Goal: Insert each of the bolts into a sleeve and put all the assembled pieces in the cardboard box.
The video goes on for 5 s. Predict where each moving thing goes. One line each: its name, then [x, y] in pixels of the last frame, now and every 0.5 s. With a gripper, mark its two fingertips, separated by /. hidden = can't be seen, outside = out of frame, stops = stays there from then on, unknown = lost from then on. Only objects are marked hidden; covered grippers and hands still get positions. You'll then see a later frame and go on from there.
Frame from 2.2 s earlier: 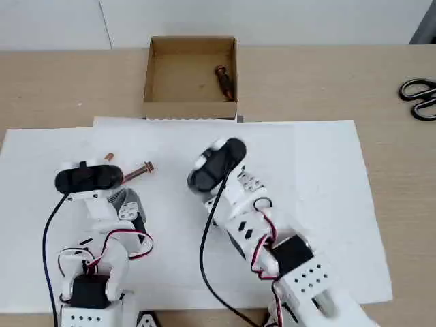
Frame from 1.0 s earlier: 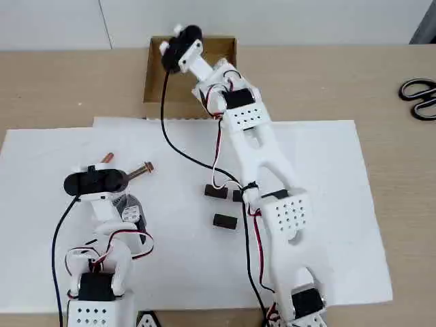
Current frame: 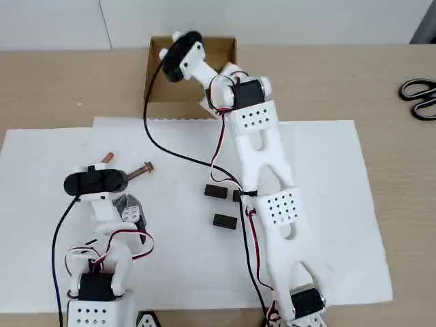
left gripper: [125, 194]/[129, 194] [125, 194]/[129, 194] [117, 194]/[121, 194] [109, 194]/[113, 193] [99, 195]/[104, 195] [93, 197]/[97, 197] [93, 197]/[97, 197] [93, 197]/[97, 197] [93, 197]/[97, 197] [106, 189]/[111, 189] [109, 186]/[121, 181]
right gripper: [207, 90]/[225, 80] [212, 89]/[232, 79] [225, 139]/[236, 123] [238, 189]/[240, 168] [233, 200]/[232, 178] [217, 199]/[219, 180] [213, 203]/[215, 184] [212, 201]/[214, 187] [219, 188]/[221, 174] [272, 170]/[281, 158] [283, 192]/[293, 181]

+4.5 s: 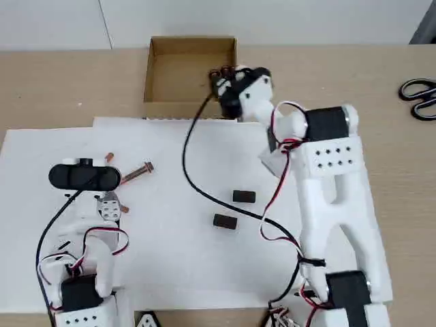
left gripper: [106, 189]/[111, 189] [109, 186]/[121, 181] [113, 182]/[131, 172] [117, 181]/[139, 168] [121, 181]/[141, 167] [121, 175]/[140, 164] [126, 184]/[142, 174] [134, 186]/[146, 178] [133, 179]/[144, 172] [130, 170]/[140, 164] [127, 162]/[137, 156]
right gripper: [272, 170]/[281, 158] [283, 192]/[293, 181] [293, 214]/[304, 204] [300, 228]/[311, 218] [300, 228]/[310, 218] [299, 228]/[310, 219] [299, 228]/[310, 219] [299, 228]/[310, 219] [301, 225]/[312, 216] [302, 221]/[315, 213] [304, 217]/[318, 210]

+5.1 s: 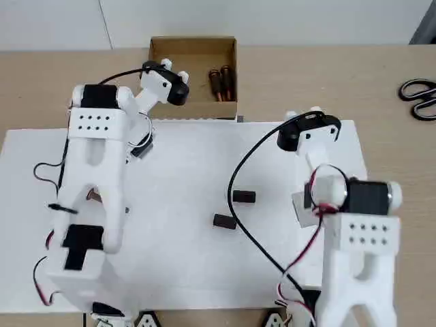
copper bolt: hidden hidden [138, 168] [142, 186] [169, 192] [185, 197] [185, 194] [190, 202] [196, 211] [201, 219] [203, 222]
black sleeve: hidden [315, 206] [293, 215] [222, 221] hidden hidden hidden hidden hidden hidden hidden
left gripper: [127, 160]/[136, 155] [121, 168]/[132, 166] [127, 156]/[140, 153] [129, 176]/[140, 171] [158, 182]/[168, 177] [175, 188]/[186, 183] [175, 185]/[186, 179] [180, 193]/[191, 187] [184, 201]/[196, 196] [187, 205]/[202, 210] [188, 200]/[208, 219]
right gripper: [305, 216]/[318, 210] [307, 208]/[323, 204] [284, 215]/[300, 209] [221, 225]/[234, 216] [200, 230]/[213, 220] [200, 230]/[212, 220] [199, 230]/[211, 220] [197, 228]/[210, 218] stops

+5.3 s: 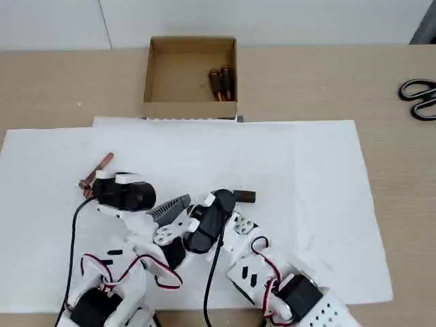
copper bolt: [202, 223] [204, 221] hidden hidden hidden [200, 80] hidden hidden [205, 79] stops
left gripper: [189, 196]/[208, 219] [170, 189]/[174, 190] [146, 179]/[151, 179] [153, 189]/[158, 189] [157, 194]/[162, 195] [157, 194]/[162, 195] [157, 194]/[162, 195] [157, 194]/[162, 195] [143, 185]/[147, 185] [134, 178]/[139, 178] [115, 173]/[120, 173]
right gripper: [195, 226]/[207, 217] [196, 224]/[208, 215] [237, 185]/[251, 178] [222, 126]/[235, 120] [206, 86]/[218, 79] [195, 80]/[207, 74] [190, 81]/[207, 69] [191, 83]/[209, 72] [202, 89]/[221, 78] [216, 99]/[236, 89] [234, 161]/[251, 149]

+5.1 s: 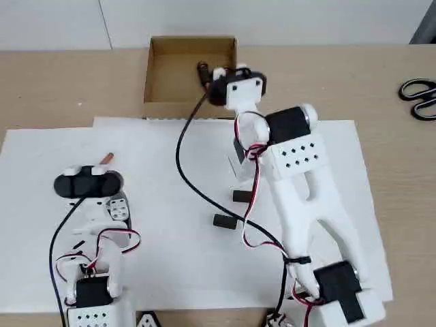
left gripper: [110, 172]/[115, 172] [109, 172]/[114, 171] [107, 172]/[112, 171] [106, 172]/[111, 171] [106, 172]/[111, 171] [106, 172]/[111, 171] [106, 172]/[111, 171] [108, 172]/[113, 172] [105, 179]/[110, 178] [87, 191]/[92, 191] [69, 191]/[77, 187]
right gripper: [238, 176]/[253, 163] [232, 195]/[243, 180] [227, 214]/[233, 196] [222, 230]/[225, 210] [221, 230]/[224, 212] [220, 230]/[223, 214] [218, 229]/[222, 214] [222, 218]/[226, 204] [247, 206]/[253, 193] [292, 204]/[303, 197] [311, 213]/[325, 209]

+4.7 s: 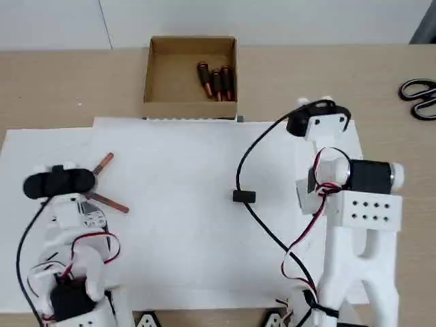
copper bolt: [106, 201] [106, 201] [106, 201] [106, 201] [106, 201] [106, 201] [106, 201] [106, 201] [105, 202] [103, 198] [107, 176]
left gripper: [80, 196]/[85, 196] [71, 195]/[81, 190] [78, 199]/[87, 189] [86, 202]/[98, 187] [94, 207]/[114, 188] [89, 207]/[107, 186] [87, 207]/[105, 185] [89, 211]/[106, 189] [89, 213]/[103, 194] [87, 203]/[98, 190] [91, 178]/[104, 166]
right gripper: [309, 203]/[324, 198] [311, 215]/[326, 213] [312, 217]/[327, 215] [312, 217]/[327, 215] [312, 217]/[327, 215] [312, 217]/[327, 215] [312, 217]/[327, 215] [312, 217]/[327, 215] [312, 217]/[327, 215] [314, 212]/[329, 211] [320, 198]/[335, 198]

